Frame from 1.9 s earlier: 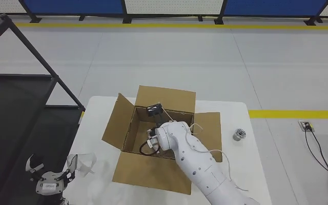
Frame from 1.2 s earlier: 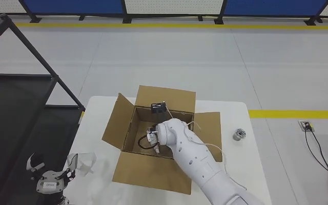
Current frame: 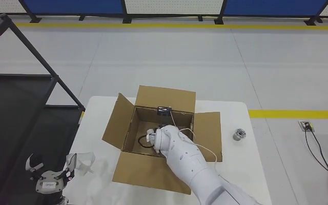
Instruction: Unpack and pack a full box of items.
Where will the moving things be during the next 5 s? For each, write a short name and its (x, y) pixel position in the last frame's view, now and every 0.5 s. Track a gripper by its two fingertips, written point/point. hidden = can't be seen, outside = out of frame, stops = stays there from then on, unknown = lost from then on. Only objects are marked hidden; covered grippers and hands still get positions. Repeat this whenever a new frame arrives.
small metal cylinder: hidden hidden hidden hidden (158, 127) (161, 125) (165, 123) (173, 123) (187, 122) (210, 124) (222, 135)
clear plastic wrap: (82, 162) (83, 161) (81, 160) (83, 158) (84, 157) (85, 156) (85, 156) (86, 156) (88, 157) (91, 157) (95, 154)
robot's left gripper: (28, 156)/(77, 155) (29, 154)/(78, 154) (27, 154)/(76, 153) (29, 151)/(77, 151) (32, 148)/(80, 148) (32, 147)/(80, 148) (33, 146)/(81, 148) (33, 147)/(80, 148) (37, 148)/(84, 150) (47, 140)/(93, 147) (60, 133)/(104, 141)
robot's right gripper: (157, 127)/(170, 129) (163, 125)/(176, 126) (162, 125)/(175, 126) (164, 125)/(170, 125) (157, 126)/(163, 125) (152, 120)/(158, 118) (157, 121)/(164, 119) (168, 122)/(175, 121) (168, 122)/(175, 121) (239, 126)/(248, 127) (240, 142)/(248, 143)

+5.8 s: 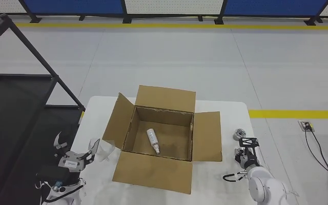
clear plastic wrap: (102, 149) (101, 149) (100, 149) (97, 150) (93, 154) (88, 159) (86, 161) (83, 162) (78, 163) stops
robot's left gripper: (56, 133)/(101, 141) (56, 134)/(100, 141) (55, 135)/(99, 142) (51, 135)/(95, 142) (42, 141)/(88, 145) (39, 149)/(85, 152) (41, 148)/(87, 152) (27, 157)/(75, 155) stops
robot's right gripper: (237, 150)/(244, 150) (235, 150)/(243, 151) (232, 145)/(260, 147) (235, 120)/(268, 127) (189, 124)/(226, 117) (157, 131)/(191, 119) (152, 135)/(186, 120) (133, 138)/(158, 119) (139, 139)/(163, 123) (141, 143)/(165, 130) (148, 144)/(161, 137)

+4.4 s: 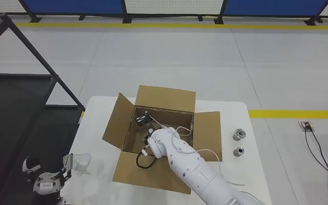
white plastic bottle: (153, 140) (153, 140) (153, 140) (153, 140) (151, 139) (149, 136) (148, 133) (147, 130) (147, 130) (168, 130) (171, 130)
robot's right gripper: (142, 142)/(166, 128) (146, 145)/(162, 135) (152, 145)/(164, 139) (152, 148)/(166, 140) (153, 143)/(157, 141) (155, 142)/(159, 139) (155, 137)/(158, 133) (154, 137)/(157, 134) (152, 134)/(155, 130) (176, 138)/(180, 134) (178, 139)/(182, 134)

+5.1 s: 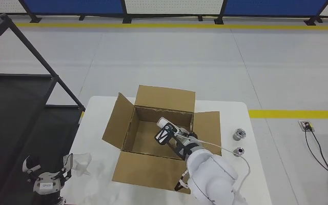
white plastic bottle: (171, 130) (210, 136) (241, 151) (237, 158) (232, 166) (230, 165) stops
robot's right gripper: (178, 137)/(182, 133) (216, 145)/(221, 141) (245, 164)/(251, 162) (242, 165)/(248, 164) (237, 176)/(242, 174) (228, 177)/(246, 171) (229, 171)/(257, 164) (229, 166)/(250, 157) (222, 165)/(230, 160) (218, 151)/(220, 152) (216, 149)/(216, 149)

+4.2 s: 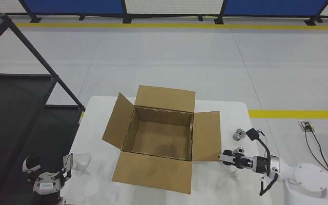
white plastic bottle: (229, 165) (229, 165) (229, 165) (228, 165) (228, 165) (228, 165) (231, 159) (229, 152) (206, 140) (183, 129) (164, 125)
robot's right gripper: (219, 158)/(224, 157) (218, 151)/(219, 151) (215, 147)/(215, 147) (230, 162)/(241, 156) (222, 177)/(243, 166) (220, 173)/(243, 163) (226, 170)/(234, 167) (233, 153)/(238, 151) (210, 137)/(216, 133) (171, 127)/(176, 124) (167, 130)/(173, 126)

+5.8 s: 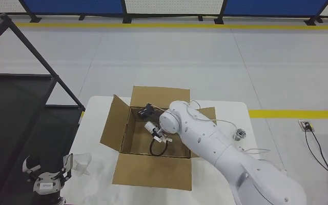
small metal cylinder: (238, 152) (238, 152) (238, 152) (238, 152) (238, 152) hidden (238, 152) (238, 152) (238, 150) (238, 142) (234, 126)
white plastic bottle: (155, 132) (160, 134) (162, 140) (159, 148) (156, 151) stops
robot's right gripper: (154, 136)/(159, 132) (159, 138)/(164, 134) (155, 141)/(168, 131) (145, 140)/(166, 124) (140, 134)/(164, 114) (205, 148)/(241, 135) (232, 154)/(265, 159) (230, 150)/(259, 158) (232, 150)/(250, 155) (238, 140)/(243, 142) (220, 122)/(227, 122)

